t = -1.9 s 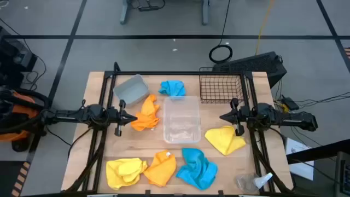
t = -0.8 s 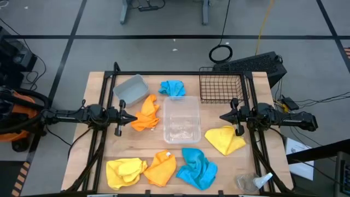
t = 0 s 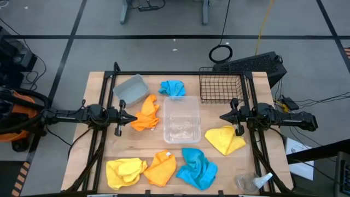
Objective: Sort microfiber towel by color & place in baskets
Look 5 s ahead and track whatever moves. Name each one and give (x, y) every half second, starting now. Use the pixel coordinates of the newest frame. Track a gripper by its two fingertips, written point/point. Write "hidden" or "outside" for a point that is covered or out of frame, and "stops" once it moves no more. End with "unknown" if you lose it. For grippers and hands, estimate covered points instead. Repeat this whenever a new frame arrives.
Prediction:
robot's left gripper: (137, 119)/(137, 120) (137, 119)/(137, 120) (137, 119)/(137, 120) (137, 119)/(137, 120) (137, 119)/(137, 120) (137, 119)/(137, 120) (137, 117)/(137, 118) (129, 104)/(129, 105) (124, 88)/(124, 89) (155, 97)/(155, 98) (161, 103)/(161, 104)
robot's right gripper: (220, 117)/(220, 117) (220, 117)/(220, 117) (220, 117)/(220, 117) (221, 115)/(221, 115) (233, 106)/(233, 106) (233, 99)/(233, 99) (220, 102)/(220, 102) (216, 107)/(216, 107) (214, 109)/(214, 109) (217, 113)/(217, 113) (223, 116)/(223, 116)

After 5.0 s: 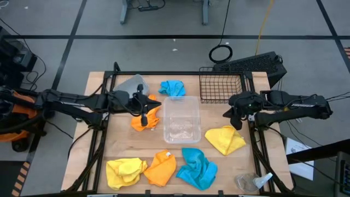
yellow microfiber towel: (225, 140) (225, 140) (225, 140) (225, 140) (224, 142) (224, 142) (223, 147) (213, 150) (202, 133) (185, 127) (177, 126)
robot's left gripper: (161, 103)/(161, 104) (162, 104)/(162, 105) (162, 105)/(162, 106) (162, 106)/(162, 107) (162, 111)/(162, 112) (162, 112)/(162, 113) (162, 117)/(162, 118) (170, 126)/(170, 127) (175, 136)/(175, 138) (170, 151)/(170, 153) (170, 131)/(172, 143)
robot's right gripper: (223, 116)/(223, 116) (229, 130)/(231, 127) (226, 141)/(233, 131) (225, 144)/(232, 133) (223, 147)/(229, 136) (225, 145)/(226, 143) (227, 149)/(228, 148) (220, 154)/(220, 152) (204, 135)/(205, 133) (187, 127)/(188, 125) (179, 130)/(180, 128)

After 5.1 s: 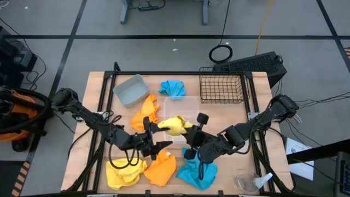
yellow microfiber towel: (176, 126) (175, 129) (177, 135) (179, 134) (179, 134) (178, 137) (178, 138) stops
robot's left gripper: (170, 128)/(173, 141) (172, 127)/(174, 140) (174, 132)/(174, 146) (177, 134)/(175, 145) (177, 135)/(176, 142) (176, 140)/(175, 141) (176, 140)/(176, 141) (175, 143)/(175, 144) (175, 143)/(174, 144) (175, 144)/(174, 145) (176, 141)/(175, 143)
robot's right gripper: (179, 130)/(179, 128) (176, 138)/(176, 136) (177, 144)/(177, 142) (178, 139)/(178, 137) (177, 139)/(177, 137) (185, 145)/(186, 134) (184, 151)/(187, 135) (177, 149)/(177, 132) (181, 151)/(181, 136) (178, 153)/(177, 138) (178, 151)/(180, 137)

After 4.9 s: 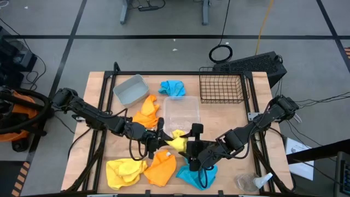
robot's left gripper: (175, 141)/(175, 143) (176, 140)/(176, 142) (176, 136)/(174, 144) (175, 132)/(174, 147) (177, 136)/(175, 146) (178, 135)/(176, 143) (176, 141)/(176, 143) (177, 142)/(176, 143) (177, 141)/(176, 143) (175, 134)/(174, 144) (181, 130)/(180, 142)
robot's right gripper: (179, 152)/(180, 137) (178, 146)/(180, 138) (182, 141)/(182, 139) (183, 140)/(183, 138) (180, 141)/(180, 139) (179, 140)/(179, 138) (181, 143)/(182, 134) (176, 149)/(179, 133) (176, 141)/(176, 138) (182, 139)/(182, 136) (182, 138)/(182, 135)

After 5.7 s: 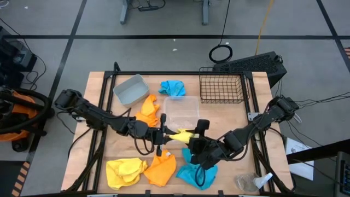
yellow microfiber towel: (183, 137) (161, 105) (136, 86) (136, 87) (136, 88) (137, 90) (137, 89) (137, 91) (136, 91) (136, 88) (136, 84)
robot's left gripper: (181, 135)/(181, 136) (159, 104)/(160, 105) (132, 88)/(133, 88) (133, 86)/(133, 87) (135, 90)/(135, 91) (133, 85)/(136, 91) (130, 76)/(135, 85) (140, 83)/(142, 88) (140, 83)/(141, 89) (138, 82)/(138, 87) (137, 84)/(137, 85)
robot's right gripper: (184, 141)/(186, 131) (201, 137)/(204, 128) (203, 148)/(207, 139) (204, 152)/(206, 143) stops

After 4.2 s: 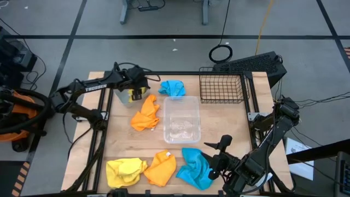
yellow microfiber towel: (136, 91) (136, 87) (136, 82) (136, 83) (136, 89) (135, 89) (135, 90) (134, 91) (132, 92) stops
robot's left gripper: (140, 80)/(141, 89) (137, 84)/(137, 85) (135, 79)/(135, 80) (133, 79)/(134, 79) (133, 89)/(136, 92) (128, 90)/(134, 95) (134, 83)/(138, 88) (129, 90)/(129, 90) (129, 92)/(129, 93) (133, 95)/(133, 96) (130, 91)/(132, 93)

